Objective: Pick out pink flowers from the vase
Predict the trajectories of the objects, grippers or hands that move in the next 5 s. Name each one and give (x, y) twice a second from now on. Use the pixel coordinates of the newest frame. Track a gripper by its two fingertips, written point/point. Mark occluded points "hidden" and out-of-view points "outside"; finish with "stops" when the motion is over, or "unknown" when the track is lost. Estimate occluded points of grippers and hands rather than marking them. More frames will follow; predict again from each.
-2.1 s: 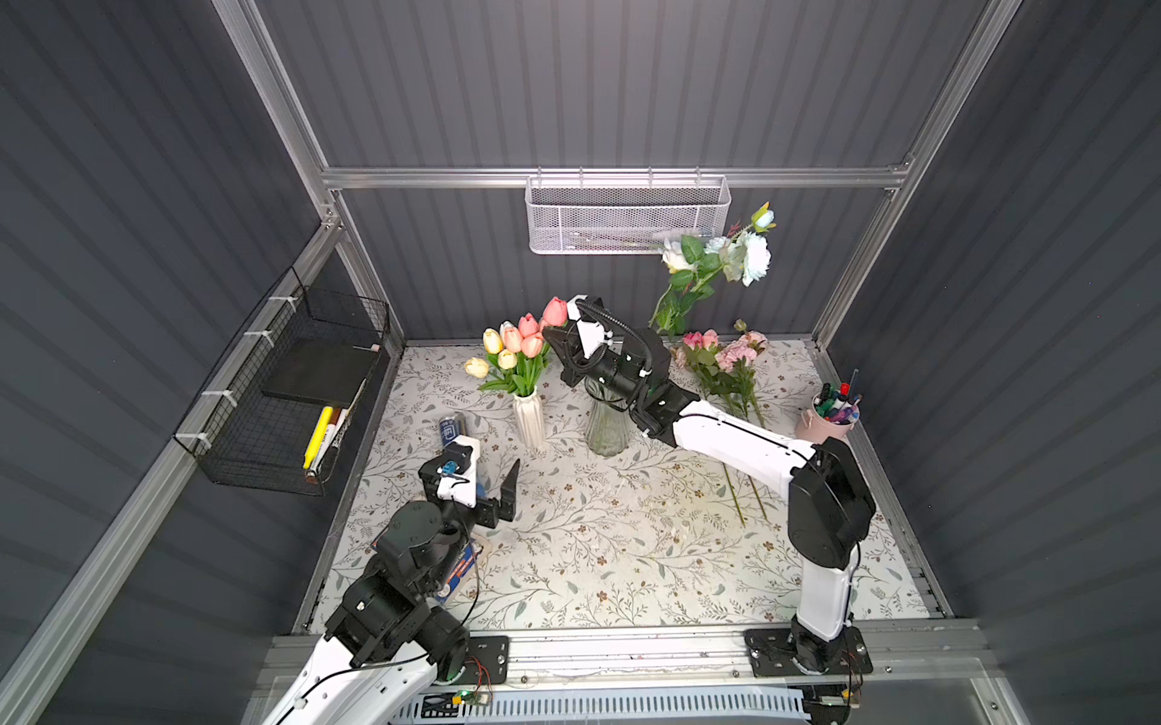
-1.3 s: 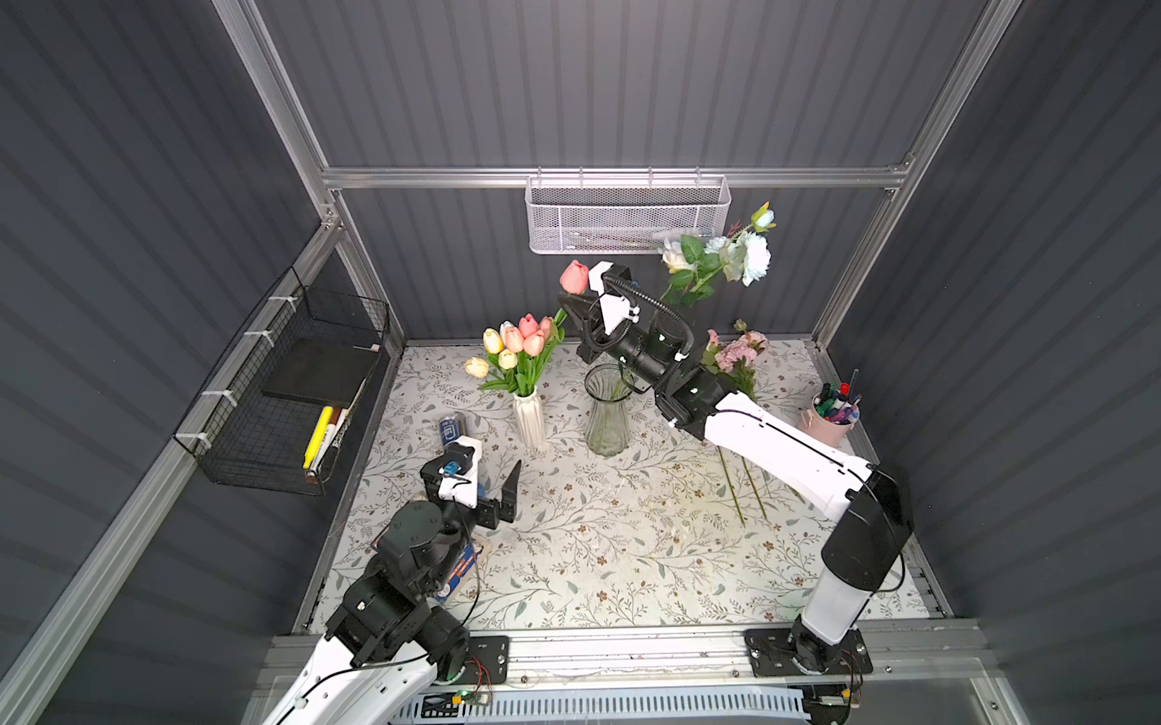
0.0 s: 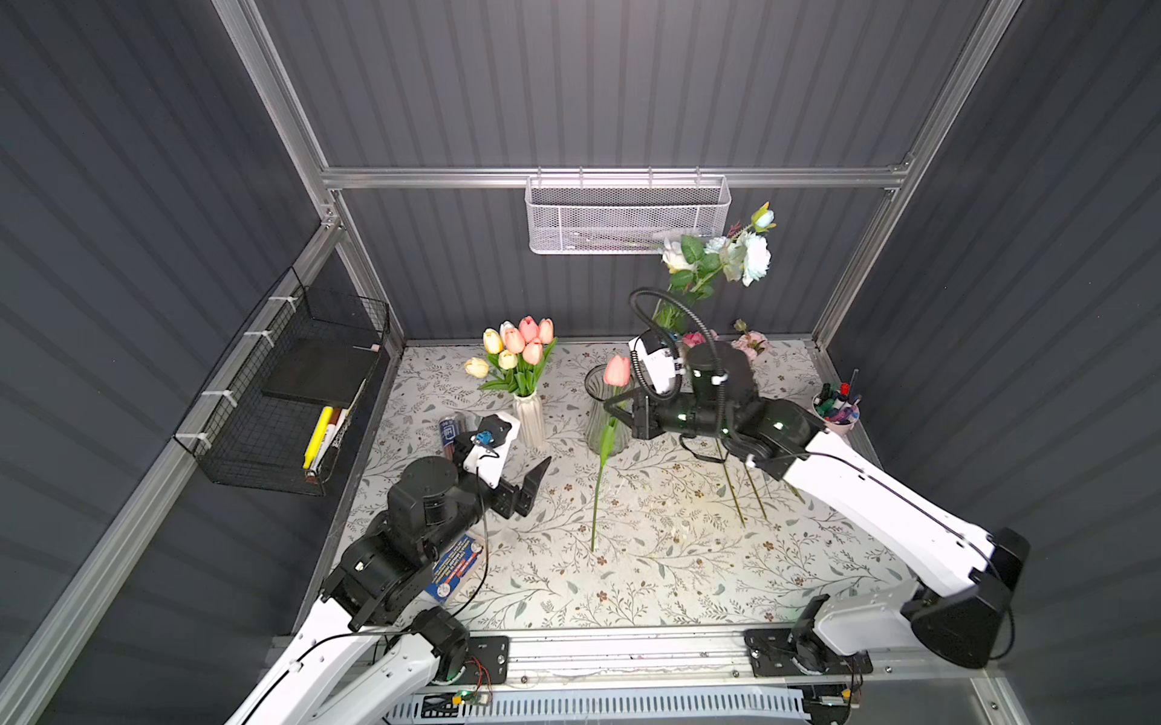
deep pink tulip: (608, 440) (584, 490) (582, 522) (566, 518) (565, 506) stops
robot's left gripper: (503, 430)/(547, 458) (462, 448)/(512, 462) (455, 448)/(507, 460) (456, 448)/(508, 460) (458, 448)/(511, 461) stops
robot's right gripper: (605, 405)/(606, 405) (570, 452)/(570, 452) (582, 476)/(583, 476) (563, 475)/(563, 475) (565, 461)/(570, 461) (561, 457)/(569, 458) (565, 435)/(575, 435) (554, 438)/(562, 434) (554, 383)/(557, 380) (536, 372)/(540, 369) (528, 370)/(532, 367)

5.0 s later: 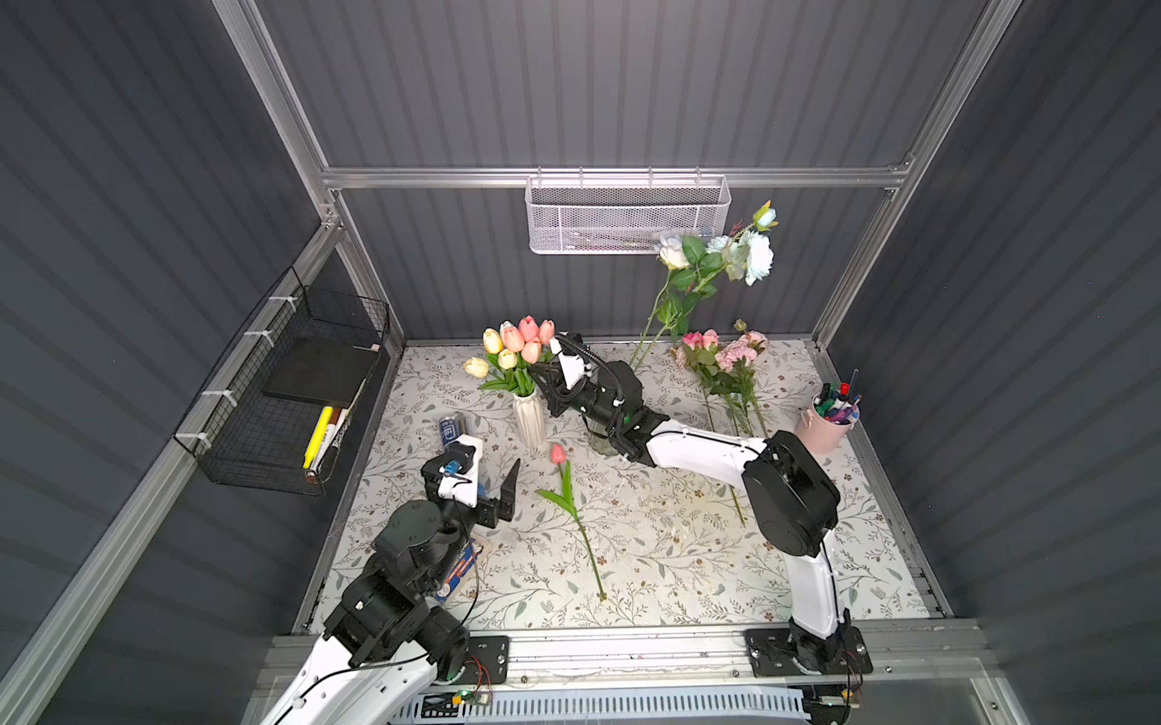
light pink tulip: (532, 381) (533, 377) (533, 377) (535, 362) (538, 349) (544, 332) (577, 321) (604, 393) (604, 403) (586, 384) (570, 373)
robot's left gripper: (466, 445)/(517, 461) (468, 446)/(518, 462) (467, 446)/(518, 462) (467, 446)/(518, 462) (468, 446)/(517, 462) (476, 447)/(521, 463) (508, 440)/(546, 468) (571, 429)/(591, 458) (598, 448)/(598, 449) (598, 442)/(599, 442) (599, 433)/(599, 434)
robot's right gripper: (528, 370)/(532, 367) (523, 366)/(526, 364) (522, 365)/(523, 365) (528, 344)/(528, 344) (533, 331)/(534, 331) (541, 307)/(541, 307) (573, 299)/(574, 299) (603, 375)/(603, 375) (610, 392)/(610, 391) (609, 421)/(618, 391) (579, 438)/(583, 419)

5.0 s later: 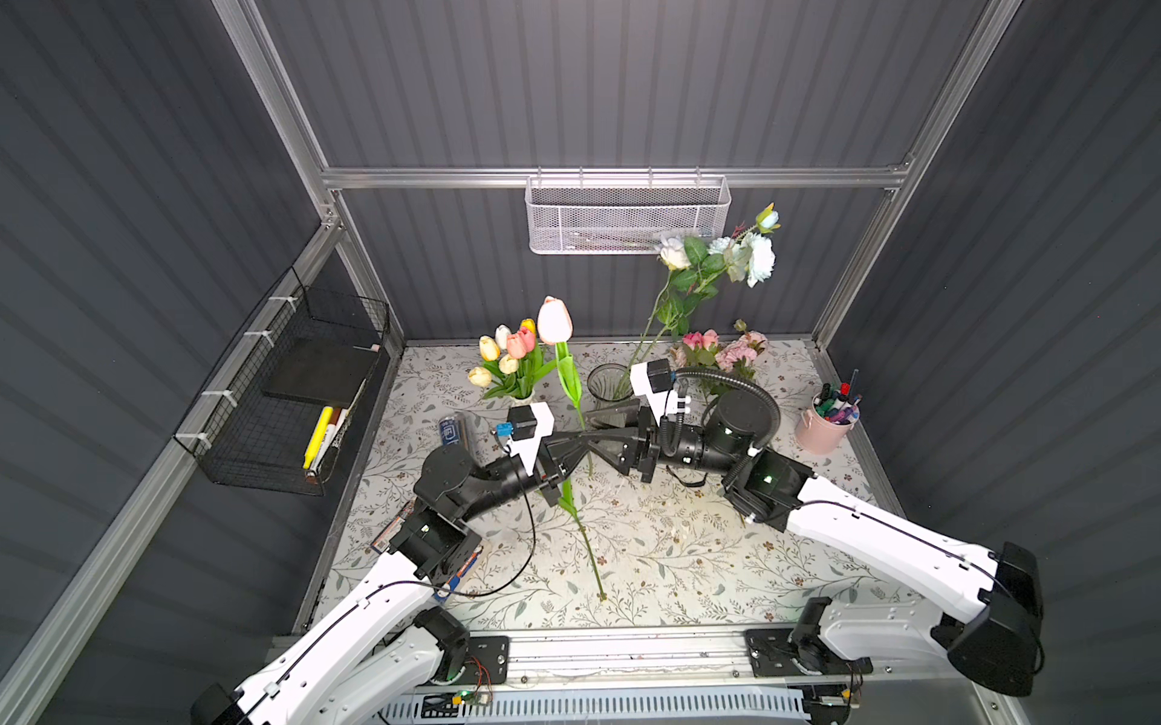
light pink tulip: (570, 373) (571, 366) (575, 364) (591, 397) (590, 439) (590, 480) (588, 491) stops
robot's left gripper: (599, 433)/(599, 434) (602, 438)/(603, 439) (591, 427)/(609, 461) (502, 429)/(538, 453) (479, 435)/(518, 451) (473, 436)/(514, 451) stops
robot's right gripper: (579, 438)/(583, 419) (577, 430)/(578, 424) (579, 426)/(579, 425) (607, 465)/(607, 464) (611, 511)/(611, 511) (591, 498)/(591, 498) (593, 512)/(597, 511) (593, 508)/(602, 506) (577, 426)/(588, 419) (547, 358)/(557, 354) (540, 354)/(550, 351)

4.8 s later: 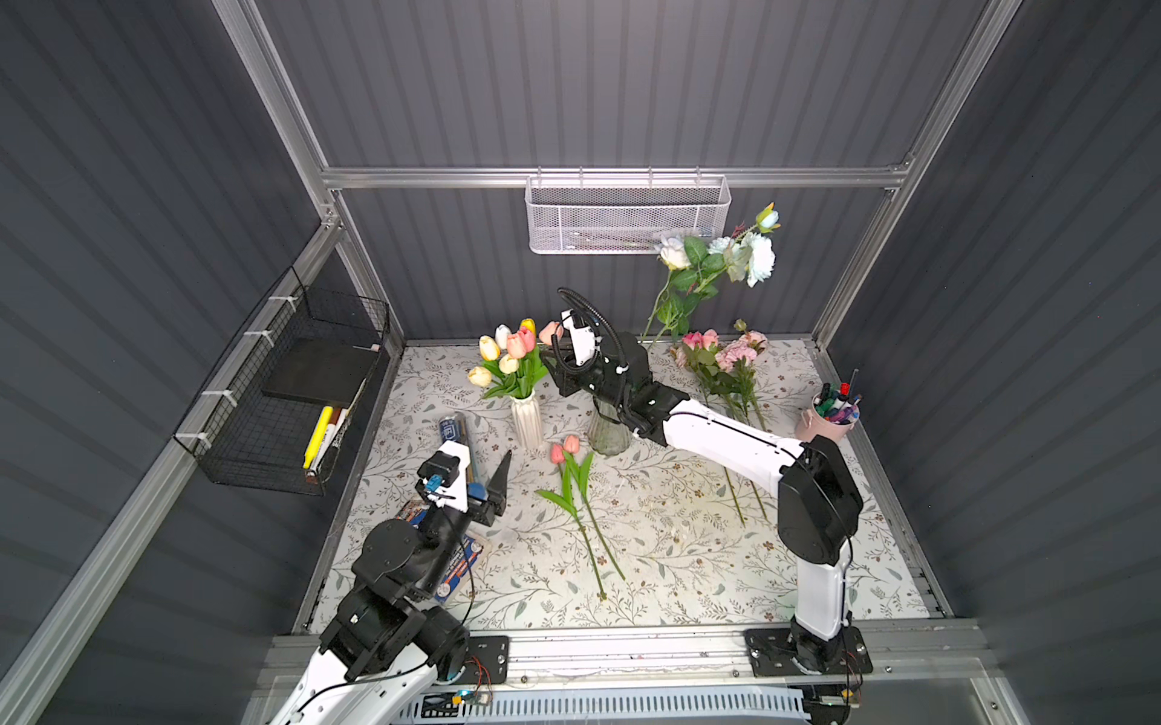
pale pink tulip: (541, 366) (539, 366) (540, 361) (552, 342) (574, 321) (589, 359) (605, 398) (617, 416) (604, 398) (590, 381) (576, 376)
robot's left gripper: (467, 438)/(509, 452) (470, 438)/(512, 453) (471, 438)/(512, 454) (480, 438)/(520, 456) (491, 439)/(530, 458) (541, 428)/(572, 459) (577, 435)/(599, 471) (594, 458)/(594, 459) (595, 458)/(596, 459) (596, 442)/(596, 443) (596, 444)/(596, 445)
robot's right gripper: (540, 355)/(549, 350) (538, 352)/(547, 349) (540, 352)/(540, 352) (553, 318)/(553, 318) (578, 293)/(579, 293) (613, 336)/(613, 336) (620, 391)/(620, 391) (629, 403)/(629, 403) (629, 424)/(637, 391) (597, 451)/(601, 421) (576, 443)/(581, 423)

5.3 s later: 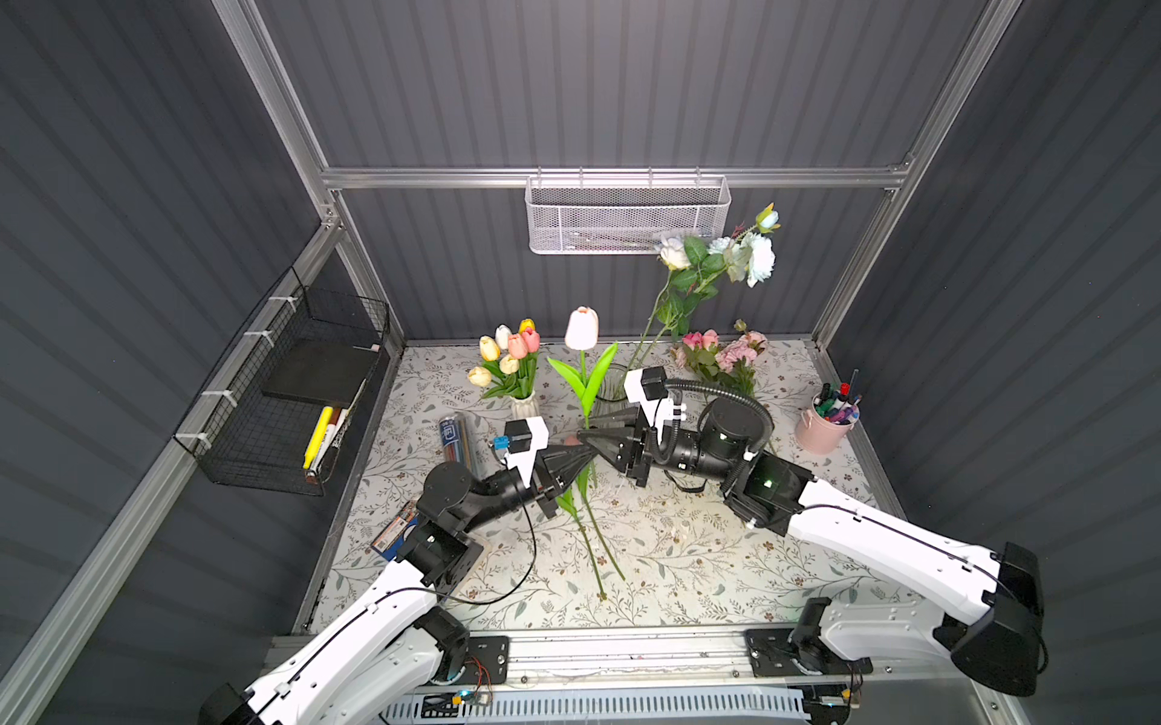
pale pink tulip: (584, 381) (586, 379) (600, 439) (611, 487) (607, 487) (603, 486) (600, 486) (600, 486) (600, 486) (598, 487) (587, 493)
robot's left gripper: (596, 447)/(597, 448) (587, 442)/(602, 470) (510, 437)/(538, 455) (498, 438)/(528, 454) (502, 439)/(531, 456) (509, 440)/(537, 460) (506, 441)/(535, 460) (484, 440)/(516, 454) stops
robot's right gripper: (578, 434)/(582, 425) (582, 434)/(582, 434) (610, 479)/(610, 478) (613, 511)/(614, 510) (602, 503)/(603, 503) (603, 507)/(610, 505) (610, 481)/(620, 478) (586, 427)/(593, 422) (601, 504)/(615, 494) (605, 523)/(613, 517) (583, 530)/(590, 526)

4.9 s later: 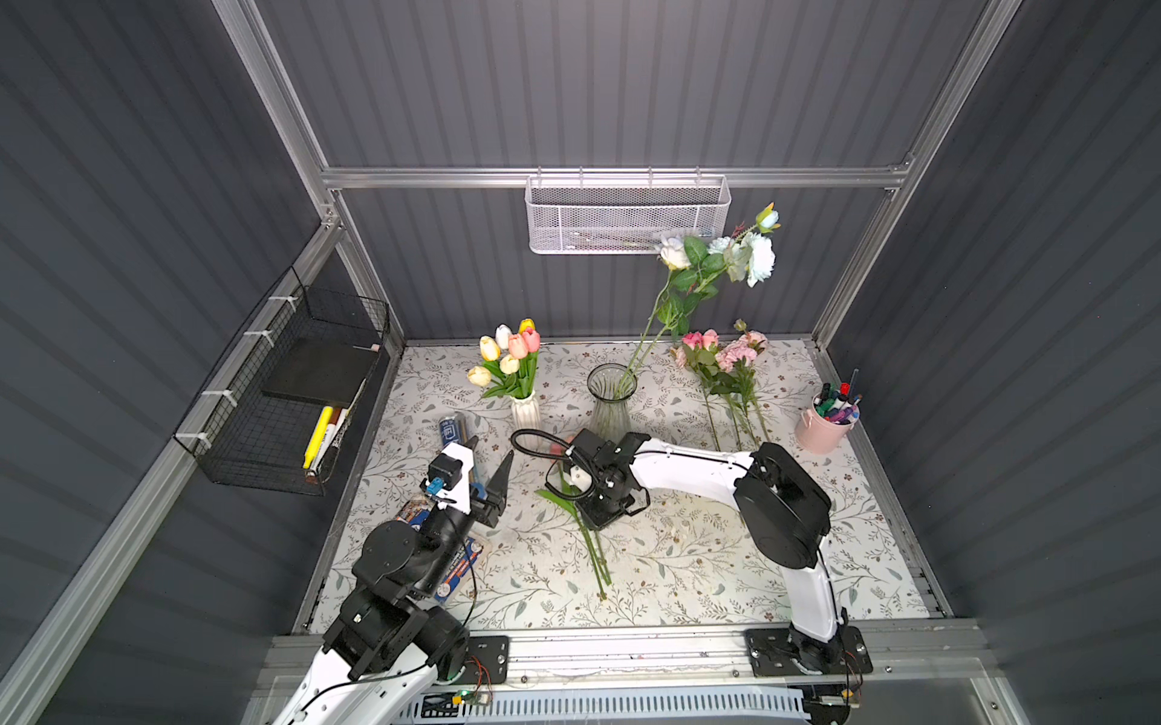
robot's right gripper: (589, 528)/(595, 524) (564, 542)/(571, 537) (575, 454)/(586, 446) (553, 383)/(559, 378) (528, 369)/(531, 365) (521, 371)/(524, 366) (515, 363)/(520, 357) (517, 370)/(523, 363) (517, 371)/(521, 366) (520, 371)/(520, 370) (522, 353)/(523, 352)

